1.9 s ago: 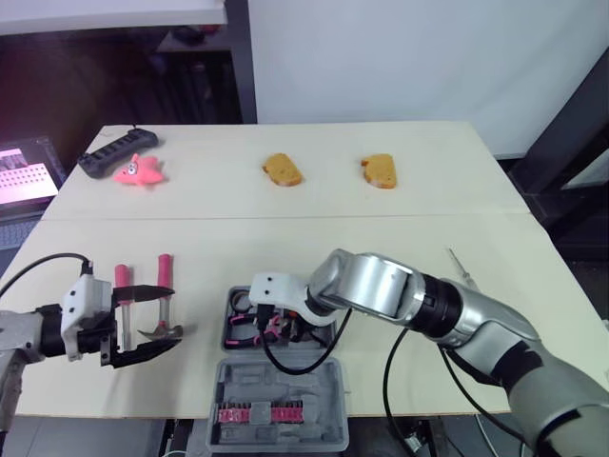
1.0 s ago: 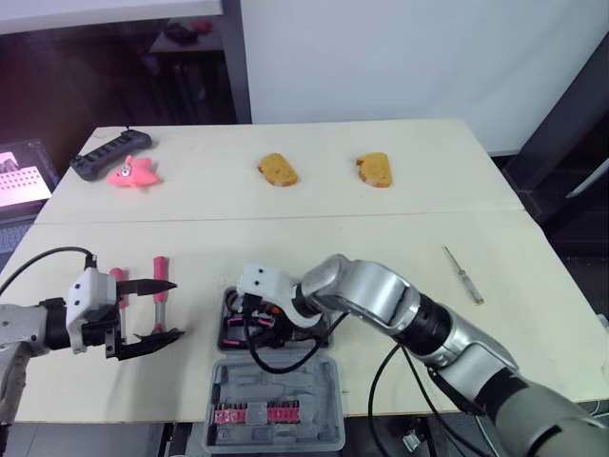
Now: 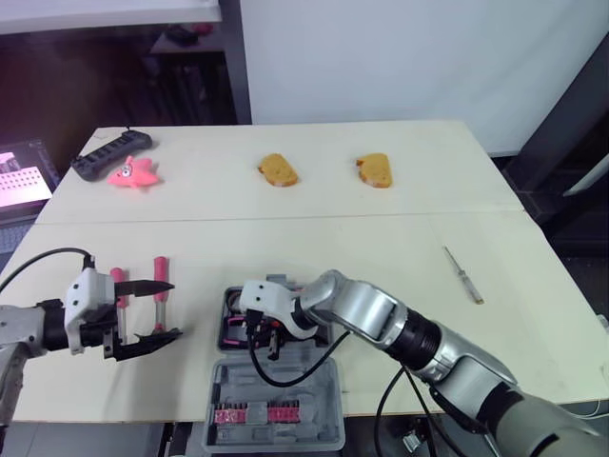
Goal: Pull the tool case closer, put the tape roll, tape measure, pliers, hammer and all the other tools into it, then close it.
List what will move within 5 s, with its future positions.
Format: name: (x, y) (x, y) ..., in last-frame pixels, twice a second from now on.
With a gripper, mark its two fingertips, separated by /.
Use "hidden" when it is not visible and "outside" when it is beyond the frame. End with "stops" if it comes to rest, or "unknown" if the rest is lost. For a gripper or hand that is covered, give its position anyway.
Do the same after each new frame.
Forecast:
grey tool case: (275, 369) (277, 369) (278, 369) (280, 368) (283, 363) (285, 332) (287, 319) (290, 315) (292, 319) stops
pink and black pliers: (273, 331) (277, 333) (278, 333) (279, 333) (279, 329) (280, 302) (284, 291) (288, 288) (290, 291) (291, 291) (294, 290)
clear tester screwdriver: (463, 276) (465, 279) (466, 279) (468, 279) (469, 281) (473, 283) stops
pink-handled hammer: (161, 300) (164, 301) (165, 300) (167, 298) (168, 297) stops
left gripper: (175, 287)/(182, 333) (174, 286)/(181, 332) (189, 316)/(193, 344) (215, 351)/(215, 354) (233, 350)/(233, 353) (239, 321)/(239, 324) (243, 308)/(243, 310) (247, 302)/(247, 304) (249, 305)/(249, 308) (233, 296)/(233, 299) (149, 293)/(154, 299)
right gripper: (264, 330)/(264, 334) (264, 332)/(264, 336) (297, 339)/(297, 342) (342, 349)/(342, 352) (332, 344)/(332, 347) (329, 317)/(329, 320) (331, 306)/(331, 309) (332, 302)/(332, 305) (334, 305)/(334, 308) (354, 296)/(354, 299) (434, 288)/(425, 300)

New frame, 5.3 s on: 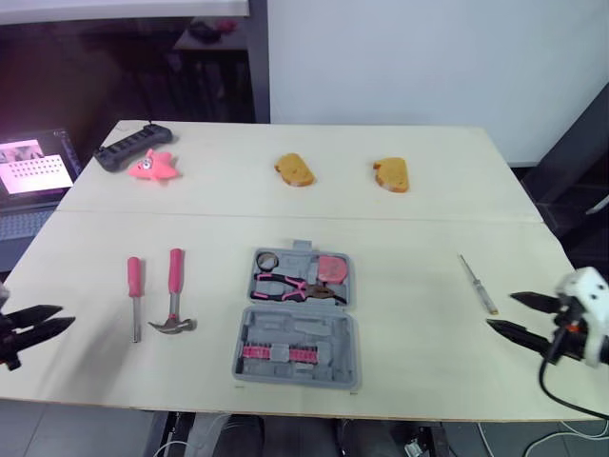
clear tester screwdriver: (479, 285) (477, 284) (476, 283) (476, 283) (473, 283) (460, 289) (395, 319) (388, 337) stops
left gripper: (64, 308)/(76, 318) (117, 299)/(131, 320) (170, 291)/(187, 321) (225, 289)/(235, 332) (238, 294)/(248, 341) (240, 295)/(249, 343) (234, 292)/(244, 338) (232, 297)/(240, 345) (230, 296)/(239, 343) (232, 297)/(241, 345) (233, 298)/(243, 347)
right gripper: (509, 295)/(486, 321) (497, 291)/(468, 311) (484, 286)/(450, 301) (485, 286)/(457, 293) (478, 286)/(468, 290) (464, 291)/(458, 294) (399, 321)/(392, 324) (392, 337)/(384, 339) (415, 315)/(381, 319) (410, 321)/(377, 325) (404, 327)/(374, 330)

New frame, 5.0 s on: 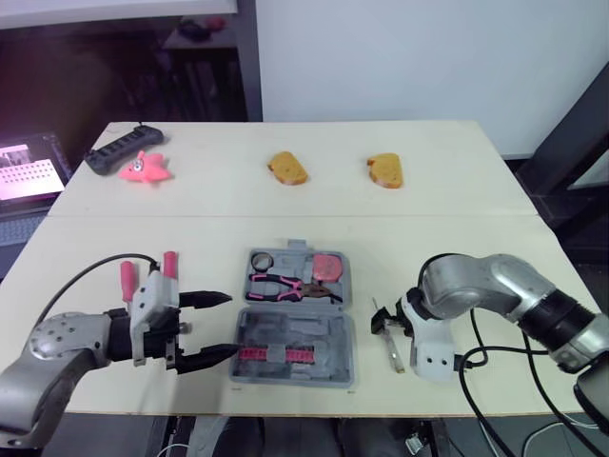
clear tester screwdriver: (387, 336) (397, 335) (393, 326) (394, 347) (393, 341) (391, 335) (390, 328) (391, 331) (395, 332) (368, 316) (314, 310)
left gripper: (233, 298)/(243, 347) (233, 306)/(240, 356) (220, 283)/(234, 329) (206, 306)/(206, 362) (207, 300)/(207, 355) (208, 294)/(209, 347) (209, 288)/(210, 340) stops
right gripper: (404, 327)/(374, 330) (401, 329)/(393, 329) (396, 322)/(389, 319) (397, 347)/(391, 350) (403, 347)/(389, 348) (410, 347)/(387, 347) (417, 347)/(384, 345) (405, 339)/(383, 337) (401, 333)/(389, 333) (372, 315)/(368, 319) (319, 309)/(317, 315)

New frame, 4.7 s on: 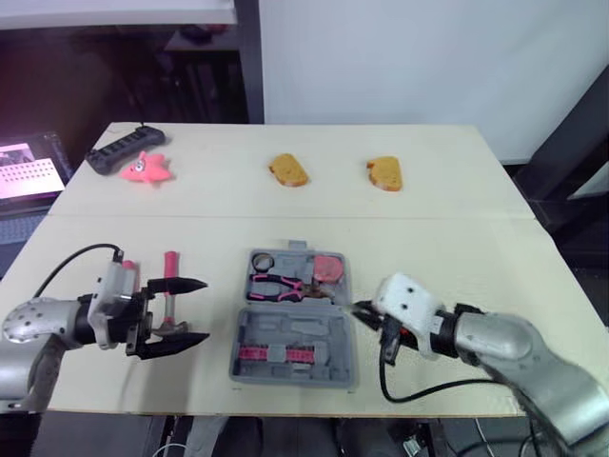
clear tester screwdriver: (348, 306) (303, 314) (290, 317) (285, 317) (283, 320) stops
left gripper: (208, 285)/(210, 334) (202, 294)/(203, 346) (197, 301)/(197, 353) (196, 301)/(196, 352) (196, 303)/(196, 355) (196, 306)/(196, 358) (196, 306)/(196, 358) (197, 306)/(197, 357) (199, 301)/(199, 353) (158, 304)/(165, 350) (108, 309)/(124, 347)
right gripper: (353, 305)/(350, 309) (309, 313)/(308, 318) (295, 315)/(295, 319) (289, 315)/(289, 320) (287, 318)/(287, 323) (284, 317)/(284, 323) (280, 316)/(280, 324) (269, 301)/(266, 328) (273, 312)/(272, 321) (317, 314)/(315, 320) (371, 313)/(367, 322)

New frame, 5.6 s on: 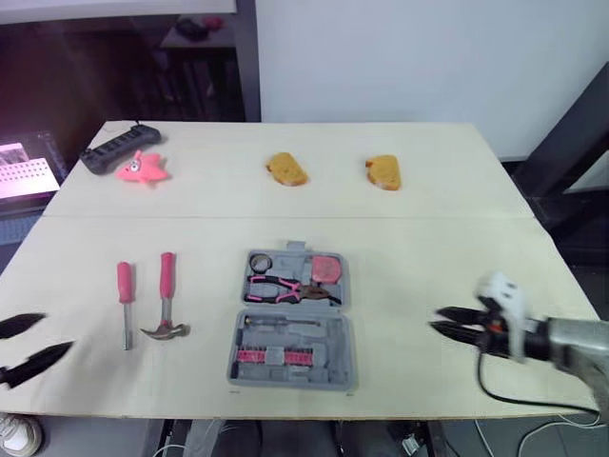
grey tool case: (292, 319) (293, 318) (295, 318) (298, 318) stops
pink and black pliers: (290, 290) (291, 290) (293, 289) (297, 289) stops
pink-handled hammer: (167, 297) (168, 297) (171, 296) (175, 293) (175, 293) (176, 293) (182, 292) (200, 306) (208, 317) stops
left gripper: (47, 315)/(73, 343) (46, 307)/(76, 329) (61, 300)/(97, 314) (131, 294)/(173, 297) (150, 288)/(188, 288) (163, 292)/(194, 290) (174, 297)/(190, 296) (195, 312)/(201, 312) (197, 320)/(223, 321) (185, 311)/(223, 317) (172, 300)/(210, 311)
right gripper: (436, 311)/(429, 324) (465, 306)/(448, 326) (470, 294)/(445, 324) (391, 269)/(375, 308) (387, 271)/(370, 309) (389, 271)/(372, 309) (391, 267)/(373, 305) (391, 268)/(372, 306) (390, 270)/(371, 308) (382, 270)/(364, 310) (371, 270)/(353, 312)

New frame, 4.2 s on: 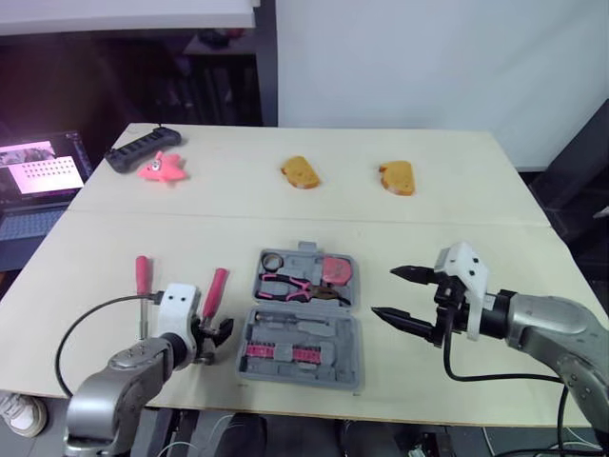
pink-handled hammer: (207, 317) (206, 317) (205, 318) (201, 320) (197, 321) (193, 323) (183, 308) (172, 288) (191, 300) (199, 307) (201, 310)
left gripper: (193, 318)/(231, 320) (180, 307)/(218, 314) (166, 296)/(204, 309) (170, 303)/(200, 313) (179, 314)/(198, 320) (187, 326)/(196, 327) (189, 300)/(194, 301) (189, 264)/(192, 268) (199, 275)/(205, 278) (188, 271)/(207, 276) (163, 257)/(203, 266)
right gripper: (389, 270)/(371, 308) (378, 270)/(360, 311) (366, 270)/(349, 313) (360, 271)/(343, 316) (356, 273)/(339, 320) (352, 276)/(335, 324) (348, 279)/(331, 328) (344, 282)/(327, 331) (346, 283)/(329, 333) (352, 286)/(334, 334) (362, 289)/(343, 335)

